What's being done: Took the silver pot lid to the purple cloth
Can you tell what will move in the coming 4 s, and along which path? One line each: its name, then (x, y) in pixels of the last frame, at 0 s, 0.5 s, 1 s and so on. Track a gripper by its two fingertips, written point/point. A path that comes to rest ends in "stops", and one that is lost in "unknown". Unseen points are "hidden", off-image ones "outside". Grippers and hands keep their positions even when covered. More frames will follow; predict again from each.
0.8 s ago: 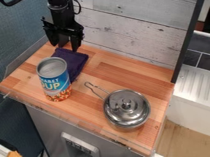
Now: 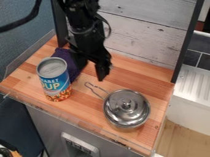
silver pot lid: (127, 108) (127, 108) (127, 108) (127, 107) (126, 69) (101, 48) (71, 47) (62, 57) (62, 60)
black robot gripper: (81, 70)/(100, 81) (97, 87)/(116, 99) (114, 104)/(132, 117) (119, 105)/(128, 112) (120, 71)/(127, 74) (96, 49)/(103, 51) (67, 47)/(73, 48) (58, 57)/(64, 58) (57, 60)/(68, 64)

